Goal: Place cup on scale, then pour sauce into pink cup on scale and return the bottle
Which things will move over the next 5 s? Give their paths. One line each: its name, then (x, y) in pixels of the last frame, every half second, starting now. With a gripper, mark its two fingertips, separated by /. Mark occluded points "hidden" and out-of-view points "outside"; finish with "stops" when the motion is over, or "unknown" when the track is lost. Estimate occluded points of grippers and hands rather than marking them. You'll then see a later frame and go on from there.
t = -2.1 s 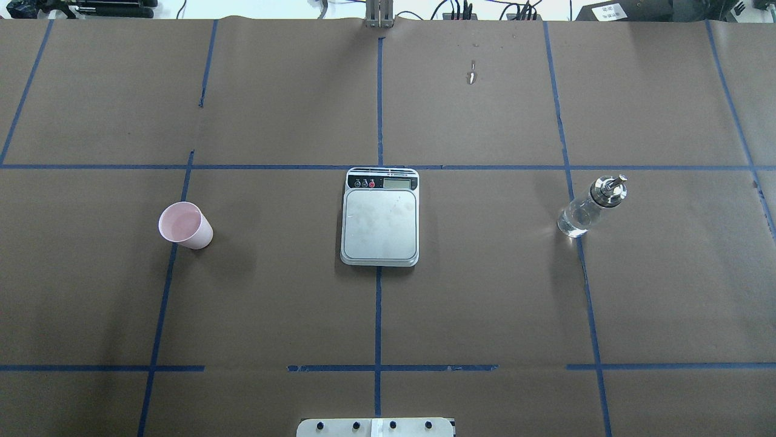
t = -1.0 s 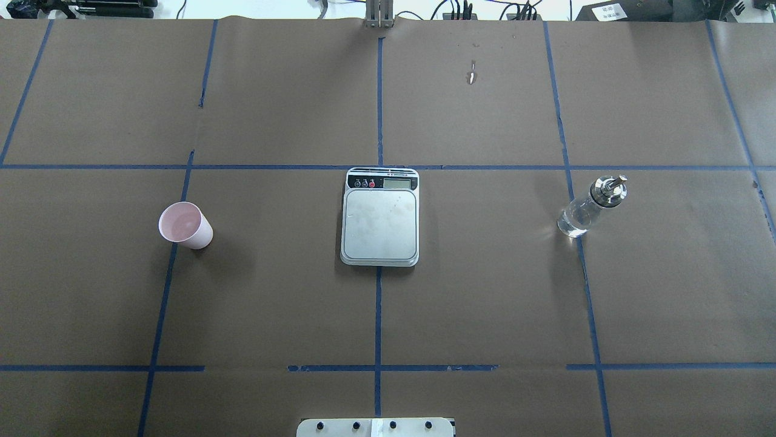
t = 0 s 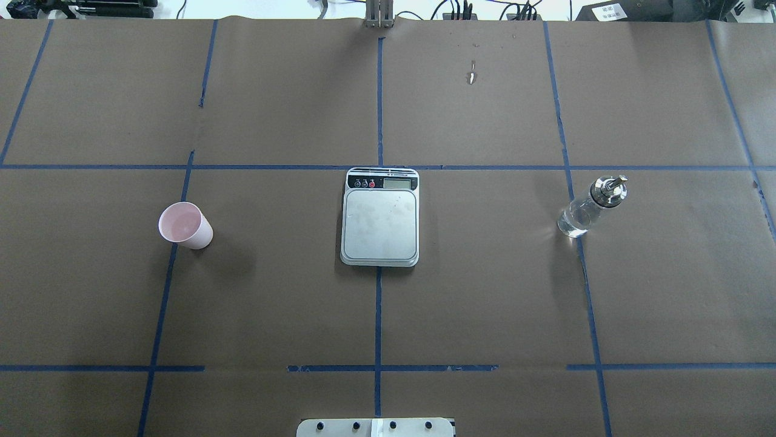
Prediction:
pink cup: (186, 226) (186, 226) (186, 226) (186, 226) (186, 226) (186, 226) (186, 226) (186, 226) (185, 224) (184, 219) (217, 193)
robot's left gripper: outside (9, 146)/(58, 148) (73, 180)/(126, 175) (106, 195)/(155, 187) (121, 207)/(168, 200) (134, 222)/(180, 217) (140, 229)/(184, 225) (151, 227)/(185, 224) (164, 225)/(175, 224) (166, 221)/(167, 221) (197, 195)/(199, 195)

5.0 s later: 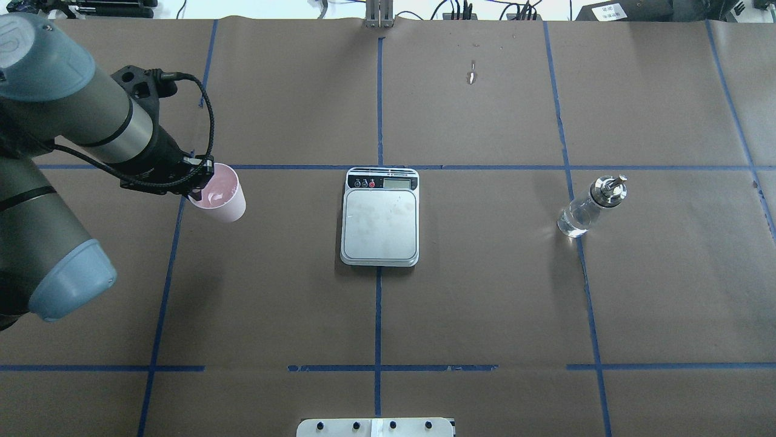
pink cup: (217, 193) (299, 181) (357, 190) (374, 199) (377, 205) stops
robot's left gripper: (197, 195)/(199, 195) (275, 183)/(276, 182) (340, 197)/(342, 197) (354, 204)/(355, 203) (356, 210)/(358, 209) (356, 212)/(358, 212) (356, 211)/(358, 211) (357, 211)/(358, 210) (349, 213)/(365, 207) (333, 211)/(379, 193) (311, 203)/(360, 184)

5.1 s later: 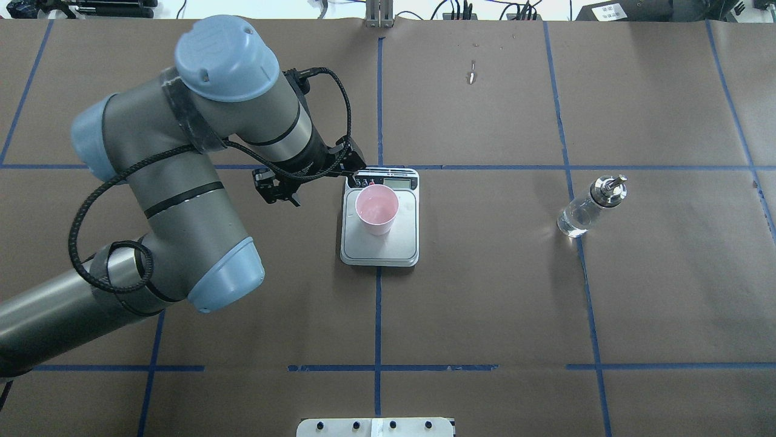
robot's left gripper: (299, 199)/(350, 181) (226, 175)/(283, 163) (156, 148)/(215, 144) (95, 126)/(157, 130) (70, 117)/(132, 126) (69, 117)/(130, 127) (66, 121)/(127, 131) stops
robot's right gripper: outside outside (730, 173)/outside (691, 211)/(747, 222) (636, 240)/(692, 245) (609, 257)/(663, 257) (598, 266)/(645, 263) (598, 259)/(646, 253) (579, 255)/(626, 249) (583, 250)/(630, 245) (590, 241)/(637, 237)

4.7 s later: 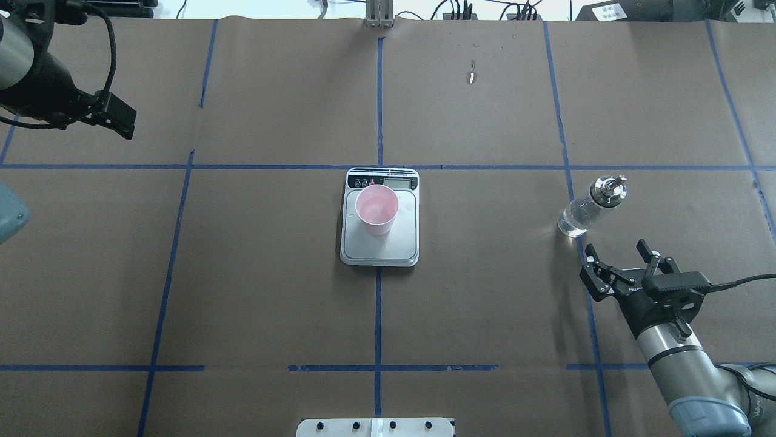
clear glass bottle with metal spout: (590, 208) (590, 208) (590, 208) (590, 208) (590, 208) (590, 208) (590, 208) (591, 206) (589, 197) (584, 182) (578, 168)
robot's right gripper: (588, 245)/(636, 241) (585, 239)/(632, 236) (585, 233)/(632, 231) (563, 222)/(609, 220) (566, 212)/(612, 209) (569, 206)/(615, 204) (566, 203)/(612, 202) (568, 201)/(606, 199) (562, 193)/(595, 189) (557, 181)/(591, 171) (550, 168)/(585, 157)

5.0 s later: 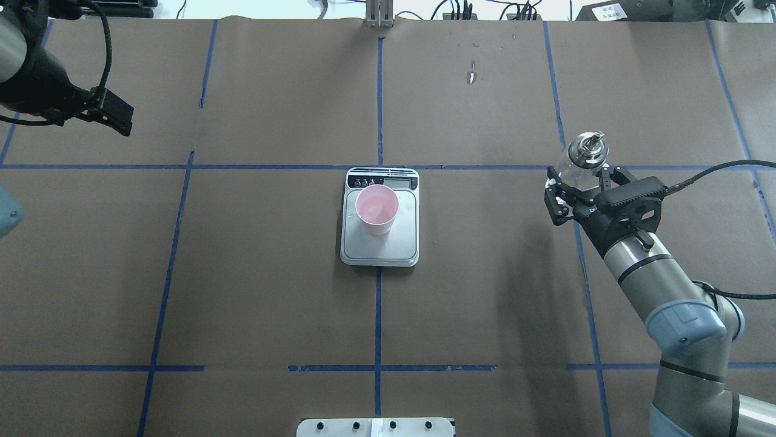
clear glass bottle with metal spout: (578, 168) (557, 150) (532, 137) (515, 133) (500, 133) (492, 146) (479, 155) (475, 158) stops
robot's left gripper: (64, 119)/(126, 129) (45, 104)/(108, 113) outside/(50, 94) outside outside outside outside outside stops
robot's right gripper: (550, 168)/(585, 157) (532, 153)/(567, 137) (509, 140)/(544, 122) (505, 134)/(538, 114) (492, 135)/(519, 115) (483, 146)/(506, 126) (475, 154)/(494, 135) (468, 155)/(482, 138) (469, 158)/(479, 141) (470, 158)/(474, 142) (472, 155)/(472, 140)

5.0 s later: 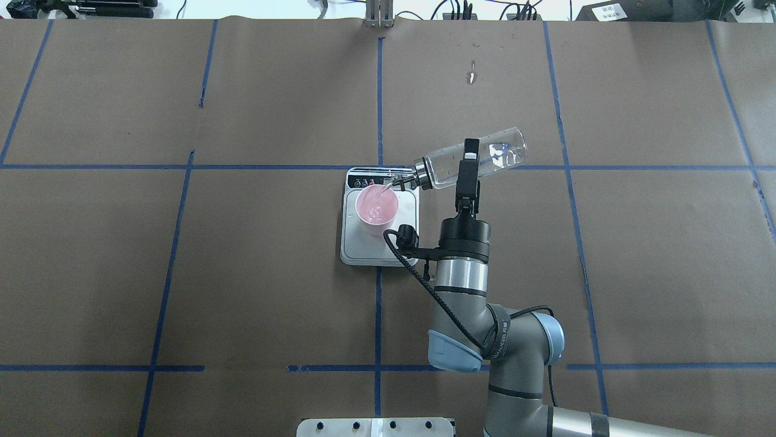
robot's right gripper: (472, 155)/(472, 140) (472, 155)/(471, 139) (473, 155)/(472, 139) (473, 154)/(473, 139) (473, 154)/(473, 138) (472, 153)/(472, 137) (470, 152)/(472, 135) (468, 150)/(472, 133) (465, 149)/(475, 131) (465, 144)/(482, 125) (461, 145)/(485, 126)

